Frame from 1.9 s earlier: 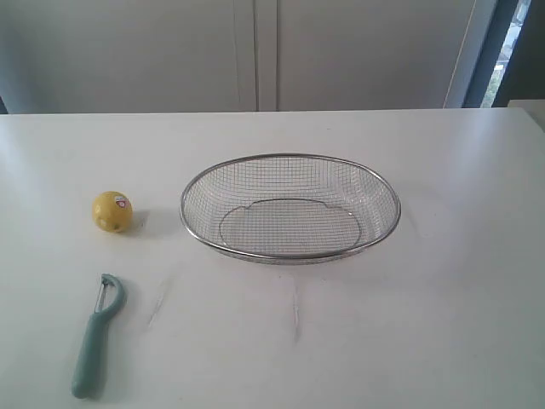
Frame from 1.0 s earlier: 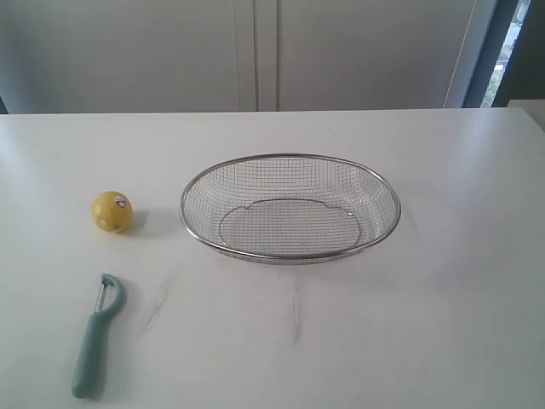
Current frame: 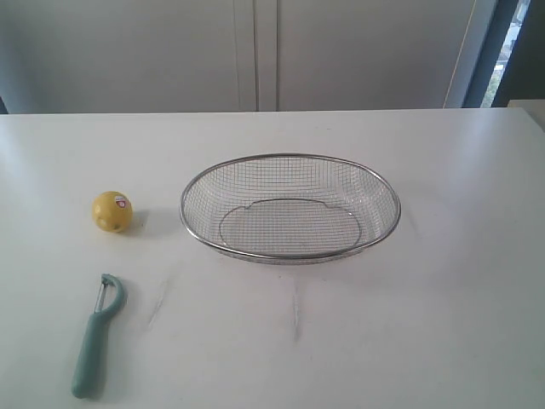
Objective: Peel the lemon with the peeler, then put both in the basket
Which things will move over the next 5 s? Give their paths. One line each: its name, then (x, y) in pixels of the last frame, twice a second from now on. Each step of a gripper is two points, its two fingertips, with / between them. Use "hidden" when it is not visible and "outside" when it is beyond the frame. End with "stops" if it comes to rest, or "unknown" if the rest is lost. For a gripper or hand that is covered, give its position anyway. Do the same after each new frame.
robot's right gripper: outside outside outside outside (487, 214)/(487, 214) (379, 219)/(379, 219) (234, 234)/(234, 234) (83, 273)/(83, 273) (58, 331)/(58, 331) (42, 343)/(93, 313) (42, 347)/(98, 320)

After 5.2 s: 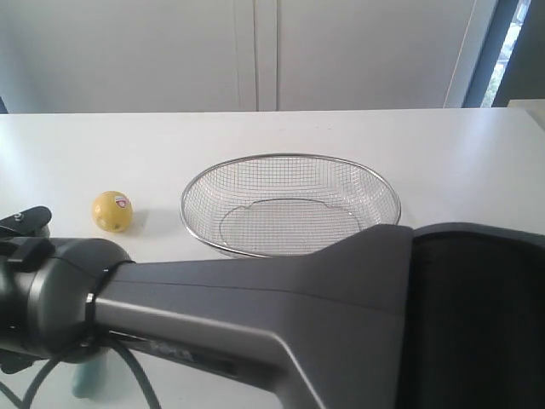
teal peeler: (98, 336) (98, 336) (98, 336) (98, 336) (98, 336) (98, 336) (98, 336) (98, 336) (98, 336) (100, 322) (106, 286)
robot's right gripper: (42, 340)/(97, 316) (73, 334)/(124, 313) (63, 339)/(113, 322) (64, 341)/(114, 323) (62, 343)/(113, 323) (44, 345)/(96, 327) (57, 349)/(109, 332) (60, 358)/(110, 343) (70, 353)/(114, 341) (72, 351)/(112, 340) (81, 352)/(106, 345)

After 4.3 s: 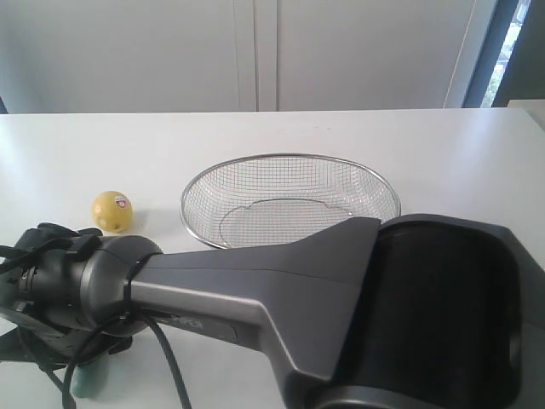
teal peeler: (98, 336) (104, 300) (109, 265) (196, 187) (379, 233) (475, 244) (509, 185) (488, 192) (472, 176) (475, 181) (482, 198)
robot's right gripper: (71, 351)/(112, 340) (78, 350)/(107, 342) (95, 332)/(120, 324) (155, 199)/(182, 187) (381, 258)/(413, 247) (457, 274)/(490, 263) (508, 199)/(540, 192) (477, 209)/(502, 202) (460, 193)/(484, 186) (462, 191)/(487, 185) (468, 220)/(494, 219)

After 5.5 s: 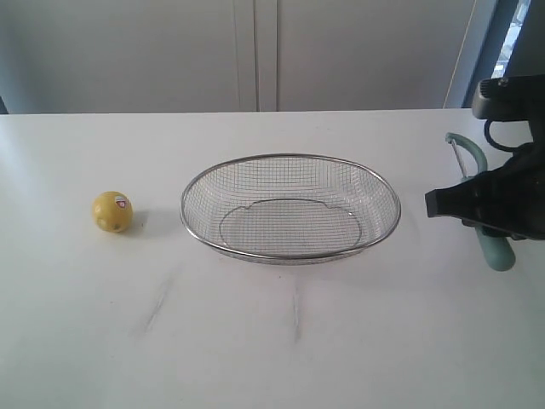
yellow lemon: (112, 211) (112, 211) (112, 211) (112, 211) (112, 211) (112, 211) (112, 211) (112, 211) (112, 211) (111, 212) (101, 198)
robot's left gripper: outside outside outside outside outside (39, 134)/(43, 134) (88, 164)/(91, 164) (71, 204)/(138, 188) (81, 219)/(146, 202) (90, 222)/(142, 208) (87, 213)/(132, 209)

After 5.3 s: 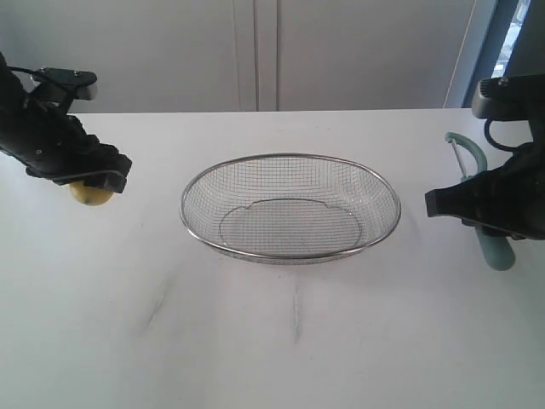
yellow lemon: (91, 183) (123, 182) (155, 181) (174, 179) (172, 177) (171, 177) (172, 177) (173, 180) (175, 184) stops
teal peeler: (482, 202) (482, 202) (482, 202) (477, 200) (434, 216) (363, 253) (315, 276) (282, 279) (259, 268) (239, 262) (233, 273)
robot's left gripper: (82, 182)/(127, 185) (186, 136)/(204, 167) (196, 159)/(204, 194) (191, 154)/(204, 185) (190, 154)/(204, 184) (184, 155)/(202, 184) (185, 155)/(203, 184) (185, 155)/(203, 184) (185, 155)/(203, 184) (189, 168)/(207, 194) (191, 165)/(207, 191)
robot's right gripper: (465, 216)/(491, 215) (465, 216)/(491, 215) (465, 216)/(491, 215) (465, 216)/(491, 215) (426, 227)/(450, 228) (341, 261)/(360, 261) (305, 290)/(325, 290) (249, 302)/(270, 301) (237, 269)/(257, 276) (217, 266)/(237, 278) (212, 272)/(232, 283)

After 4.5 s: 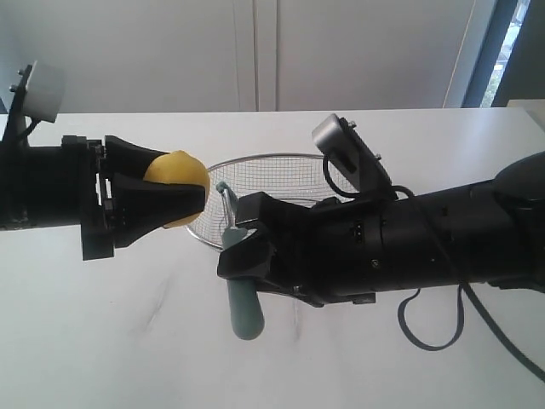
yellow lemon: (176, 188) (177, 186) (179, 186) (182, 191) (186, 197) (191, 204) (194, 207) stops
teal peeler: (239, 261) (234, 273) (229, 283) (230, 281) (232, 280) (232, 279) (237, 269) (243, 243) (275, 228) (332, 226) (284, 270)
robot's left gripper: (189, 168)/(207, 194) (191, 165)/(207, 191) (192, 165)/(208, 191) (191, 166)/(207, 192) (197, 183)/(213, 206) (206, 187)/(218, 208) (208, 192)/(219, 212) stops
robot's right gripper: (218, 266)/(238, 277) (212, 271)/(232, 282) (209, 287)/(229, 299) (213, 282)/(233, 294) (214, 281)/(233, 293) (211, 283)/(231, 295) (216, 278)/(235, 290) (222, 252)/(241, 264) (242, 203)/(262, 213) (318, 235)/(341, 237) (261, 297)/(283, 303)

